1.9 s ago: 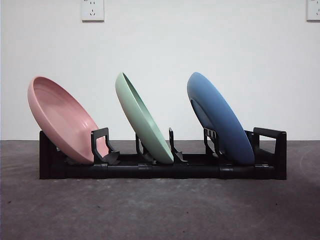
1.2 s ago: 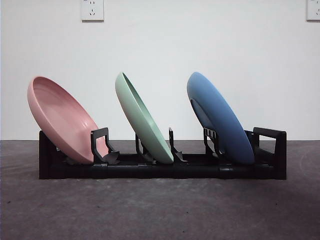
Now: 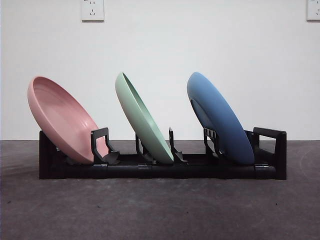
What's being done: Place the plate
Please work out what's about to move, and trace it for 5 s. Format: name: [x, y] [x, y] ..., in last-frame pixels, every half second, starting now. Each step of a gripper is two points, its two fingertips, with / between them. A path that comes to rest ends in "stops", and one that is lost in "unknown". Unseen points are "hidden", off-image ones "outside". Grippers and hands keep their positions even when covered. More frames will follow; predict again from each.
blue plate: [221, 119] [221, 119] [221, 119] [221, 119] [221, 107] [221, 58] [270, 26] [248, 110] [172, 173] [162, 191] [155, 204]
right gripper: outside [294, 0]/[315, 21] [251, 23]/[281, 43] [187, 54]/[214, 64] [186, 72]/[206, 73] [195, 23]/[202, 20] outside [242, 123]/[253, 110] [149, 182]/[162, 168] [115, 160]/[141, 150] [90, 143]/[126, 137]

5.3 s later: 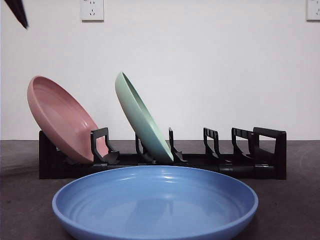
pink plate: [67, 121] [67, 121] [64, 110] [54, 62] [30, 29] [27, 53] [50, 119] [102, 162] [138, 183] [153, 197] [153, 197]
left gripper: [0, 37]/[26, 28] [25, 85]/[57, 78] [31, 79]/[41, 81] [15, 39]/[21, 41] [0, 3]/[0, 1] [0, 38]/[0, 32] [0, 115]/[0, 108] [28, 161]/[36, 154] [50, 178]/[67, 168] [42, 158]/[66, 143] [0, 75]/[30, 58]

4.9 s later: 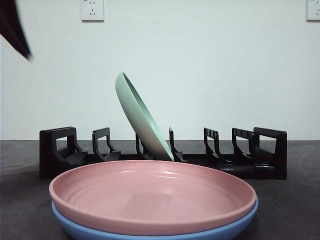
green plate: [143, 119] [143, 119] [143, 119] [143, 119] [142, 119] [136, 83] [159, 30] [170, 41] [162, 100] [159, 152] [155, 176]
right gripper: outside outside [108, 22]/[137, 30] [96, 68]/[125, 73] [104, 87]/[125, 86] [105, 50]/[113, 46] outside [120, 22]/[129, 11] [121, 80]/[130, 68] [120, 158]/[130, 145] [89, 147]/[119, 139]

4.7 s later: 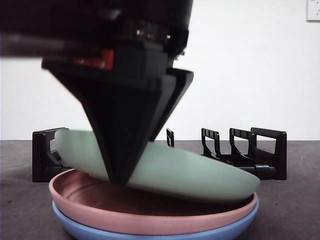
green plate: [155, 167] [156, 183] [156, 187] stops
right gripper: [119, 185]/[129, 171] [62, 114]/[111, 111] [204, 20]/[239, 22] [257, 0]/[285, 4] [259, 0]/[287, 4] [259, 0]/[286, 4] [259, 0]/[286, 4] [259, 0]/[286, 4] outside outside outside

